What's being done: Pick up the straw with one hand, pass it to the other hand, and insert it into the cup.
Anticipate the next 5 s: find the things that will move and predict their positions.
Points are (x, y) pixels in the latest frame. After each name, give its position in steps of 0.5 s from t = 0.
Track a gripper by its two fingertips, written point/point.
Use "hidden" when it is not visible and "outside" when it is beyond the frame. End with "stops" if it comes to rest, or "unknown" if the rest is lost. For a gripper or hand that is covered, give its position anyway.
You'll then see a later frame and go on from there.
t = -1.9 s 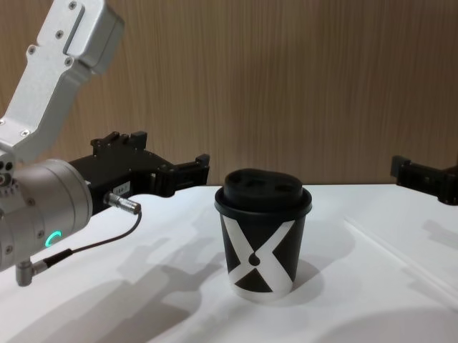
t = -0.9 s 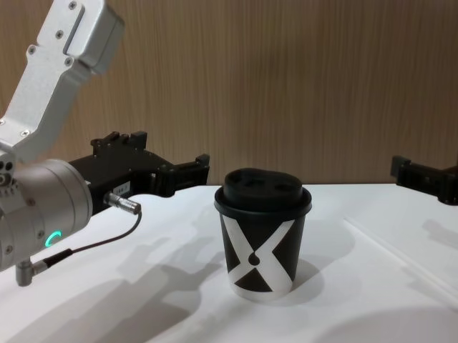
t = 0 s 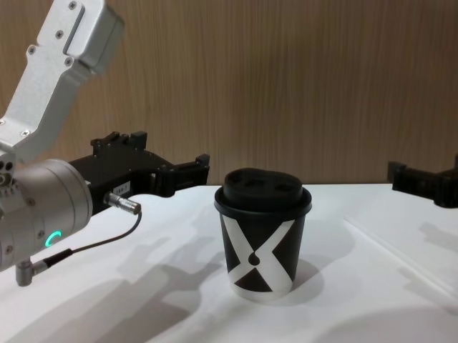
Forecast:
right gripper: (392, 171)/(457, 164) (398, 210)/(457, 199) (408, 247)/(457, 232) (424, 274)/(457, 254) (429, 290)/(457, 267) (433, 290)/(457, 269) (430, 291)/(457, 275) (426, 292)/(455, 281) (429, 291)/(453, 281) (435, 290)/(453, 282) (442, 290)/(455, 285)

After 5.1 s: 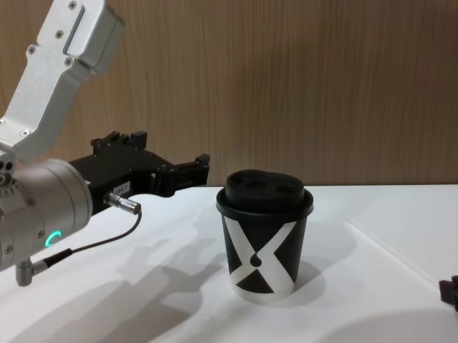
white straw: (406, 262) (398, 261) (406, 224) (395, 153) (384, 82) (372, 11) (353, 0) (342, 0) stops
left gripper: (141, 139)/(204, 162) (141, 139)/(204, 162) (141, 139)/(204, 162) (141, 139)/(204, 162) (141, 139)/(204, 162) (141, 139)/(204, 162) (141, 138)/(204, 162) (140, 138)/(203, 162) (133, 97)/(198, 116) (129, 18)/(194, 25) outside
right gripper: (444, 290)/(455, 285) (448, 289)/(457, 285) (457, 254)/(457, 250) (439, 181)/(442, 177) (420, 109)/(426, 103) (401, 36)/(409, 30) (383, 10)/(392, 5) (373, 2)/(382, 1) stops

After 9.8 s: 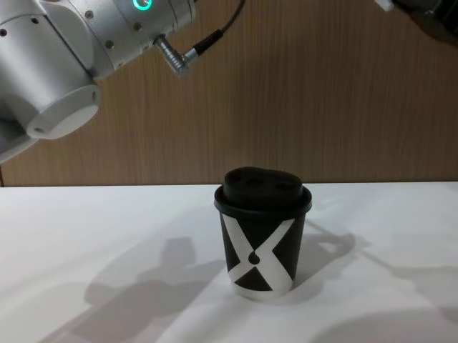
white straw: (341, 0) (332, 0) (321, 0) (294, 5) (271, 23) (271, 49) (274, 66) (276, 79) (278, 94) (281, 110) (284, 129)
left gripper: outside outside outside outside outside (269, 6)/(283, 4) (275, 19)/(289, 16) (277, 33)/(292, 30) (279, 47)/(294, 45) (283, 63)/(297, 62) (288, 82)/(300, 83)
right gripper: (371, 0)/(380, 0) (364, 0)/(390, 0) (360, 0)/(396, 0) stops

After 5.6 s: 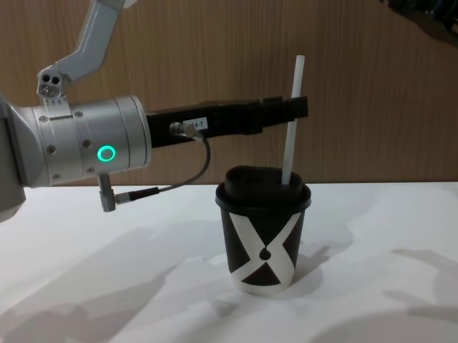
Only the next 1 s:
left gripper: (294, 106)/(304, 107) (244, 113)/(296, 115) (228, 117)/(282, 116)
right gripper: (359, 0)/(398, 0) (366, 0)/(405, 0) (392, 5)/(431, 0)

